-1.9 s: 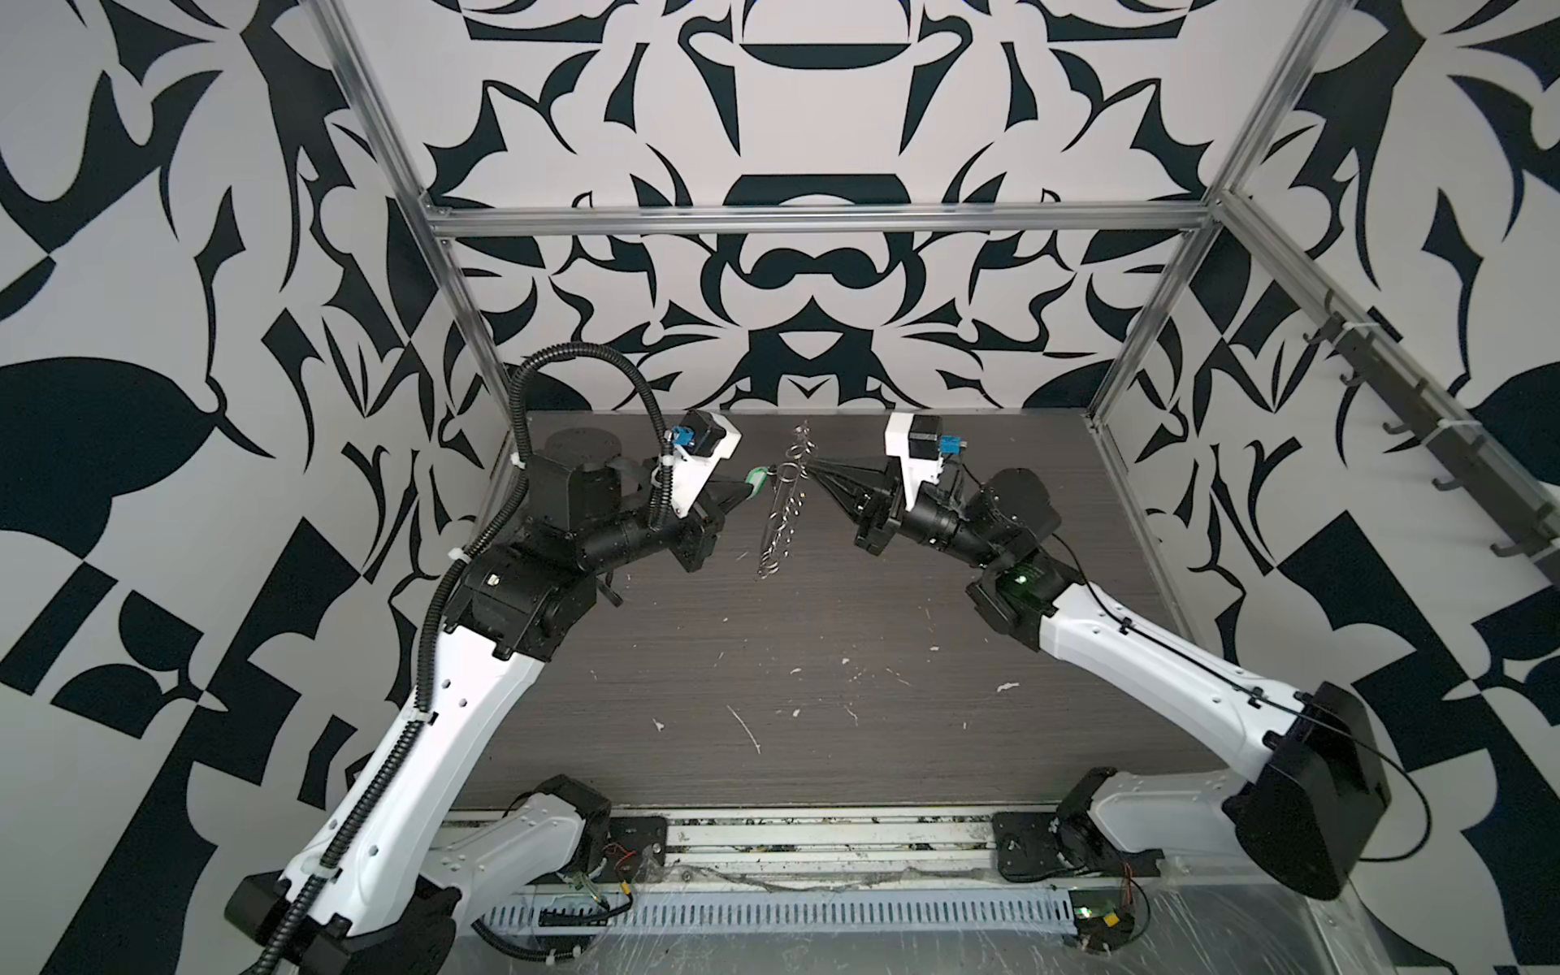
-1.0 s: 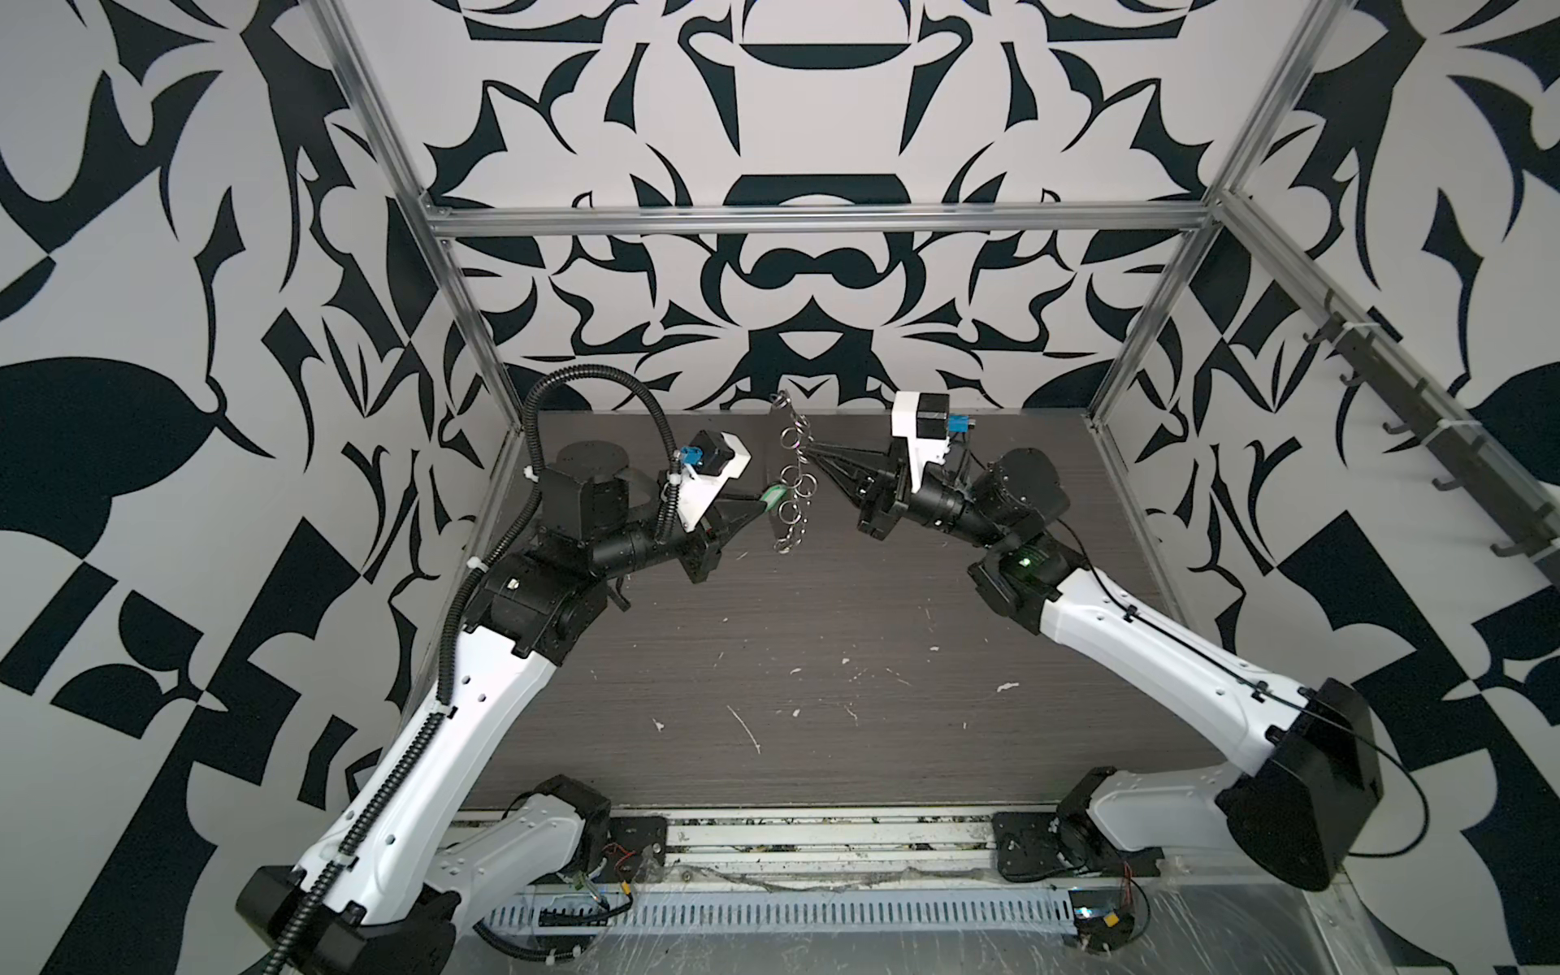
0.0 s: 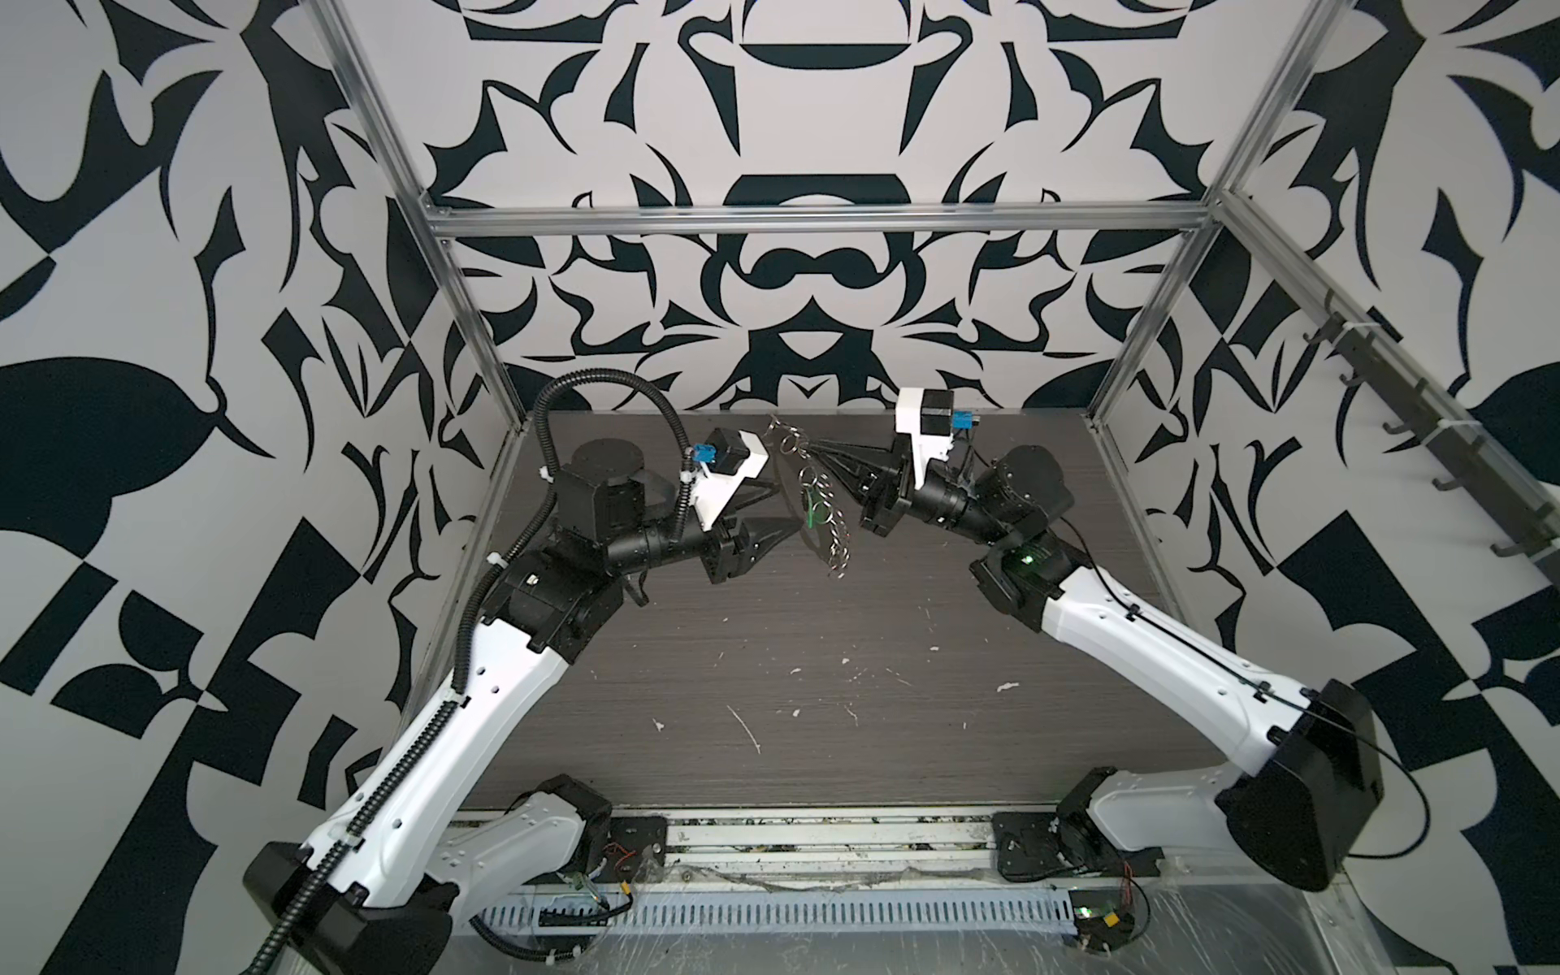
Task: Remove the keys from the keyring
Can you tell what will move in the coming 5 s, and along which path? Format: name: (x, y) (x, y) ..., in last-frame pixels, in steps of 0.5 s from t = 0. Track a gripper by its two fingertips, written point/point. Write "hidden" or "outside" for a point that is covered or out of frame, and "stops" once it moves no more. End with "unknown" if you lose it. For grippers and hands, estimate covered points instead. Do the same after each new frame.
large metal keyring with small rings: (809, 495) (811, 489) (813, 484) (806, 508) (785, 531) (791, 558) (794, 571) (793, 575) (798, 569) stops
key with green tag: (812, 509) (812, 500) (805, 481) (792, 491) (780, 507) (778, 519) (780, 529) (780, 531) (780, 531) (778, 531) (765, 528)
left gripper: (780, 487)/(802, 522) (799, 480)/(815, 510) (801, 476)/(808, 489) (790, 493)/(793, 500) (778, 509)/(780, 517) (776, 520)/(778, 527) (777, 527)/(780, 535) (778, 529)/(780, 536) (778, 529)/(780, 536) (775, 529)/(778, 536) (761, 527)/(763, 535)
right gripper: (807, 446)/(807, 451) (809, 442)/(809, 447) (809, 439)/(809, 444) (807, 462)/(807, 467) (802, 487)/(802, 492) (820, 485)/(814, 505) (814, 508)/(807, 534) (792, 524)/(791, 549) (781, 525)/(781, 547) (782, 522)/(782, 533) (781, 520)/(781, 528)

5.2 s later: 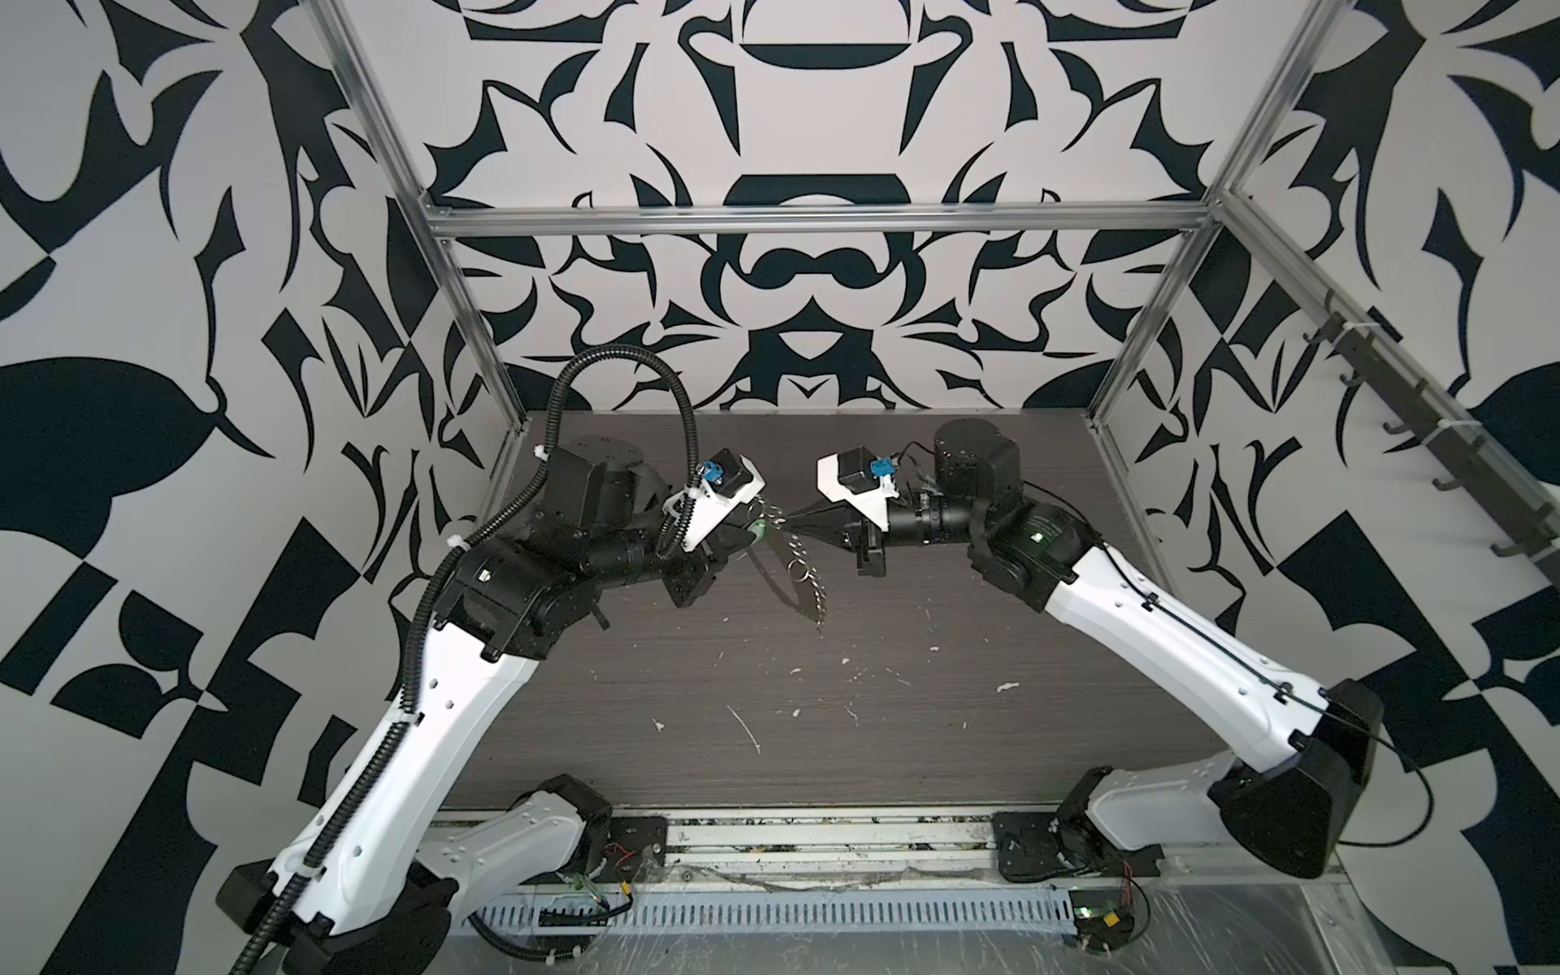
large metal keyring with small rings: (785, 558) (782, 527) (809, 510) (876, 532) (968, 605) (966, 623) (943, 620) (925, 616) stops
key with green tag: (758, 526) (768, 525) hidden hidden hidden hidden (665, 636) stops
left gripper: (753, 526)/(756, 534) (761, 528)/(764, 535) (740, 537)/(743, 543) (703, 544)/(708, 549) (680, 594)/(685, 599) (679, 589)/(683, 607) (691, 550)/(693, 587) (687, 547)/(692, 588) (665, 551)/(675, 598) (625, 536)/(641, 587) (607, 535)/(626, 584)
right gripper: (780, 519)/(780, 526) (783, 486)/(783, 493) (817, 475)/(817, 481) (883, 502)/(883, 507) (977, 575)/(979, 582) (968, 603)/(972, 610) (934, 594)/(940, 603) (924, 552)/(934, 584) (979, 533)/(979, 574) (987, 571)/(984, 611) (985, 559)/(977, 601)

